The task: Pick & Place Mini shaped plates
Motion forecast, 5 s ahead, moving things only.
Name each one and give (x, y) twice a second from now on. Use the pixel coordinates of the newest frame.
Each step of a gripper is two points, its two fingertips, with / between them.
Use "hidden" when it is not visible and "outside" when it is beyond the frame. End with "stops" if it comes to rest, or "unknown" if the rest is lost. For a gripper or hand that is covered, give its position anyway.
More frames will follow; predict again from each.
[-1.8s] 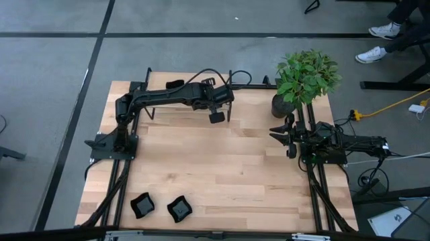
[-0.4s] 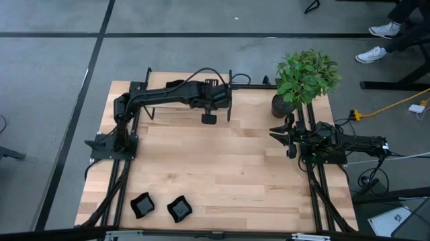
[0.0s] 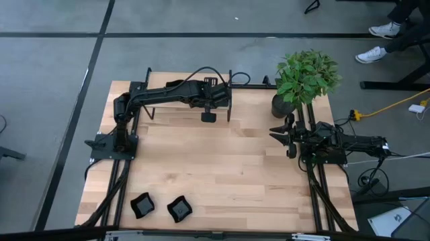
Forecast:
small black square plate: hidden hidden hidden (213, 101) hidden hidden hidden (213, 91) stops
robot's left gripper: (215, 99)/(215, 100) (215, 98)/(215, 103) (215, 100)/(215, 106) (215, 121)/(214, 126) (217, 113)/(216, 117) (219, 103)/(219, 106) (221, 108)/(221, 112) (208, 151)/(206, 155) (178, 171)/(177, 175) (152, 184)/(152, 188) (137, 191)/(138, 195)

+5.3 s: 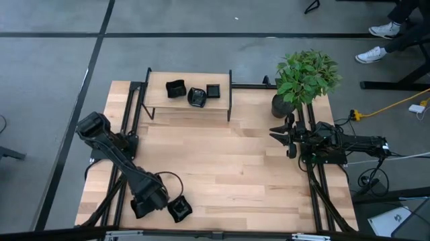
black flared mini plate: (142, 205) (142, 205) (142, 205) (147, 202) (159, 193) (172, 177) (185, 150) (197, 123) (200, 99) (184, 84) (176, 84)
robot's left gripper: (136, 193)/(137, 197) (139, 196)/(140, 200) (142, 195)/(144, 199) (147, 193)/(147, 193) (159, 183)/(159, 183) (172, 173)/(172, 173) (188, 152)/(188, 152) (199, 119)/(199, 119) (193, 94)/(193, 94) (176, 81)/(176, 81) (166, 81)/(166, 81)

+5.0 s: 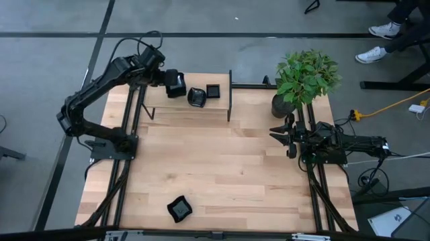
robot's left gripper: (166, 81)/(166, 81) (167, 83)/(168, 83) (166, 83)/(169, 83) (167, 85)/(173, 85) (175, 95)/(181, 97) (183, 109)/(187, 113) (186, 132)/(187, 139) (181, 155)/(180, 162) (175, 167)/(174, 174) (174, 188)/(172, 194) (173, 188)/(172, 194)

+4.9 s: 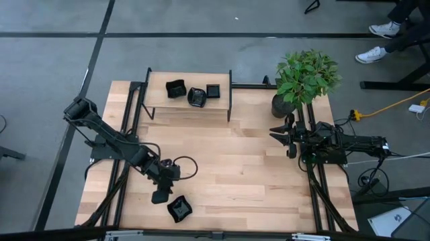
black flared mini plate: (179, 209) (179, 209) (179, 209) (179, 209) (178, 209) (178, 207) (185, 201) (196, 188) (208, 170) (217, 149) (225, 121)
robot's left gripper: (173, 187)/(172, 193) (178, 194)/(176, 200) (177, 196)/(176, 202) (176, 198)/(176, 204) (176, 198)/(176, 203) (177, 199)/(177, 199) (185, 196)/(185, 196) (196, 181)/(196, 181) (208, 163)/(208, 163) (215, 142)/(215, 142) (222, 116)/(222, 116)

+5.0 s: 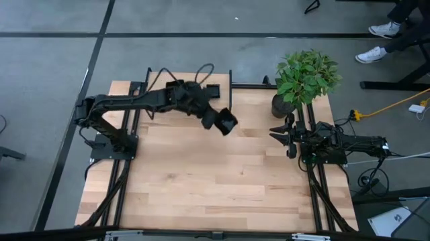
black flared mini plate: (225, 121) (210, 106) (195, 91) (180, 80) (176, 83) (175, 84) stops
robot's left gripper: (222, 116)/(222, 116) (211, 97)/(211, 97) (195, 80)/(195, 80) (175, 74)/(175, 74) (170, 76)/(170, 76) (171, 77)/(172, 77) (170, 74)/(172, 78) (178, 87)/(180, 91) (184, 119)/(185, 122) (181, 135)/(182, 138) (179, 119)/(180, 123)

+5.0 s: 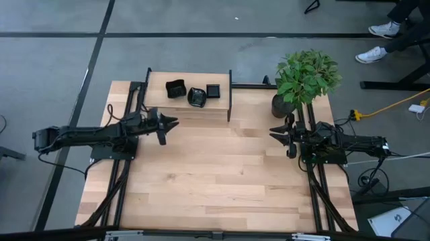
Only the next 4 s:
robot's left gripper: (179, 119)/(180, 123) (172, 115)/(173, 119) (168, 118)/(169, 122) (171, 125)/(172, 129) stops

